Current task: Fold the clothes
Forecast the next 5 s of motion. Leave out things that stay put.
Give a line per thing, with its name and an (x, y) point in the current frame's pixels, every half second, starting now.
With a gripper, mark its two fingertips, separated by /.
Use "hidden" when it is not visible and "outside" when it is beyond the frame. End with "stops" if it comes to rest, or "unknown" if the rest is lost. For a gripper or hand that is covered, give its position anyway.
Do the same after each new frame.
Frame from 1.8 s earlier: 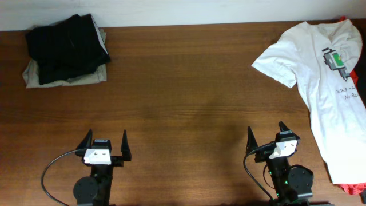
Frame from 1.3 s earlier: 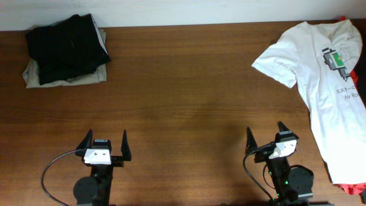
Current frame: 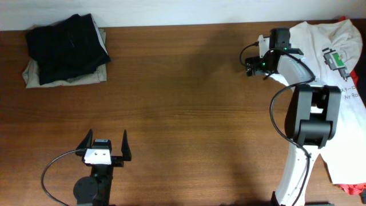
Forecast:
white printed T-shirt: (328, 90) (322, 93) (205, 104) (205, 104) (205, 104) (205, 104) (205, 104) (202, 100) stops
robot's left gripper: (92, 131)/(124, 131) (92, 131)/(124, 131) (92, 131)/(124, 131) (92, 131)/(124, 131) (92, 131)/(124, 131) (92, 131)/(124, 131) (92, 131)/(124, 131) (93, 130)/(124, 131) (108, 116)/(135, 115) (94, 121)/(119, 114) (95, 124)/(114, 119)
robot's right gripper: (248, 68)/(270, 64) (238, 65)/(238, 65) (117, 94)/(136, 77) (251, 41)/(283, 51) (247, 160)/(274, 174) (243, 165)/(263, 183) (250, 165)/(258, 175) (263, 152)/(263, 152) (262, 149)/(263, 149) stops

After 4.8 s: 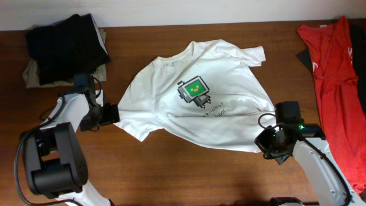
white printed T-shirt: (202, 99) (197, 96) (193, 99) (188, 112) (183, 125) (183, 125) (183, 125) (184, 123) (191, 117) (211, 109) (211, 109)
robot's left gripper: (94, 126)/(117, 119) (107, 119)/(107, 119) (75, 101)/(75, 101) (8, 82)/(8, 82) (88, 63)/(112, 55) (79, 80)/(109, 70) (87, 102)/(116, 93) (89, 102)/(117, 93) (89, 97)/(117, 88) (107, 107)/(124, 101) (140, 141)/(140, 141)
robot's right gripper: (262, 148)/(263, 148) (263, 150)/(263, 150) (290, 122)/(290, 122) (355, 88)/(356, 88) (270, 53)/(284, 60) (261, 62)/(286, 72) (230, 70)/(230, 70) (225, 84)/(225, 84) (258, 65)/(258, 65) (297, 35)/(316, 43) (273, 71)/(280, 73)

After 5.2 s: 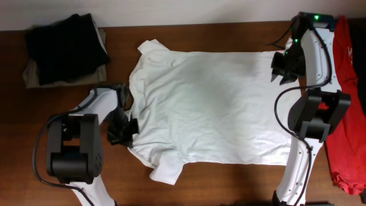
white printed T-shirt: (211, 109) (198, 115) (198, 115) (200, 112) (202, 110) stops
robot's left gripper: (132, 147)/(132, 147) (102, 136)/(103, 135) (81, 130)/(108, 115) (80, 124)/(107, 109) (108, 126)/(136, 118) (90, 143)/(123, 133) (133, 171)/(157, 167) (152, 174)/(152, 174) (131, 171)/(158, 169) (122, 169)/(141, 162) (126, 172)/(140, 165)
robot's right gripper: (271, 81)/(279, 84) (266, 97)/(273, 100) (269, 89)/(269, 89) (269, 68)/(269, 68) (294, 35)/(305, 41) (295, 21)/(309, 31) (285, 119)/(317, 136) (288, 135)/(314, 155) (280, 152)/(298, 176) (278, 151)/(296, 177) (277, 151)/(295, 176)

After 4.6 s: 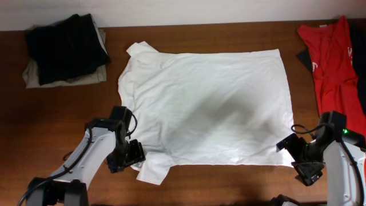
white printed T-shirt: (204, 110) (204, 110) (203, 112) (202, 112) (202, 112) (202, 112) (202, 113) (202, 117) (206, 104) (203, 94) (202, 93)
robot's left gripper: (123, 169)/(141, 162) (126, 172)/(138, 166) (128, 175)/(128, 175) (128, 175)/(128, 175) (128, 175)/(128, 175) (128, 175)/(128, 175) (128, 174)/(128, 174) (125, 174)/(125, 174) (120, 125)/(120, 125) (120, 101)/(120, 101) (116, 96)/(120, 93)
robot's right gripper: (278, 151)/(296, 177) (275, 154)/(292, 179) (282, 153)/(297, 180) (296, 160)/(305, 183) (291, 159)/(297, 176) (299, 156)/(306, 173) (287, 156)/(294, 172) (296, 162)/(296, 163) (305, 141)/(305, 141) (298, 105)/(298, 105) (283, 95)/(289, 103)

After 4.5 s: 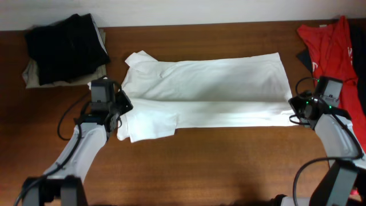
white printed T-shirt: (203, 94) (202, 93) (201, 93) (200, 93) (198, 105) stops
robot's left gripper: (120, 101)/(120, 101) (116, 96)/(120, 93) (119, 101)/(120, 100) (126, 119)/(126, 119) (115, 145)/(115, 145) (114, 83)/(137, 72) (108, 71)/(126, 66) (122, 71)/(133, 69) (122, 70)/(123, 70) (122, 71)/(122, 71) (128, 72)/(128, 72)
robot's right gripper: (298, 105)/(298, 105) (283, 95)/(289, 103) (285, 97)/(287, 99) (272, 118)/(272, 118) (287, 139)/(287, 139) (272, 94)/(296, 107) (264, 105)/(289, 116) (264, 105)/(289, 116) (264, 104)/(289, 115) (265, 53)/(287, 62) (260, 60)/(279, 64)

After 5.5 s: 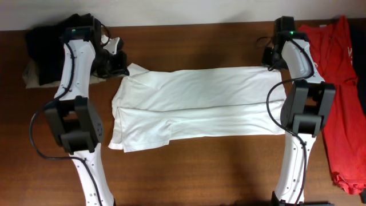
white printed T-shirt: (198, 105) (197, 113) (197, 117) (197, 120) (197, 120) (197, 121) (197, 121) (187, 121) (177, 122) (190, 122) (177, 123)
robot's left gripper: (129, 73)/(129, 73) (121, 89)/(121, 89) (114, 107)/(114, 107) (120, 133)/(120, 133) (126, 117)/(127, 117) (148, 107)/(148, 107) (135, 111)/(135, 111) (93, 108)/(94, 107) (79, 111)/(103, 99) (82, 118)/(107, 107) (83, 119)/(107, 108)
robot's right gripper: (272, 65)/(273, 65) (286, 78)/(286, 78) (289, 93)/(289, 93) (293, 98)/(294, 98) (275, 103)/(286, 108) (264, 109)/(264, 109) (263, 110)/(264, 110) (270, 88)/(287, 93) (258, 105)/(276, 114) (264, 119)/(265, 119) (228, 114)/(229, 114)

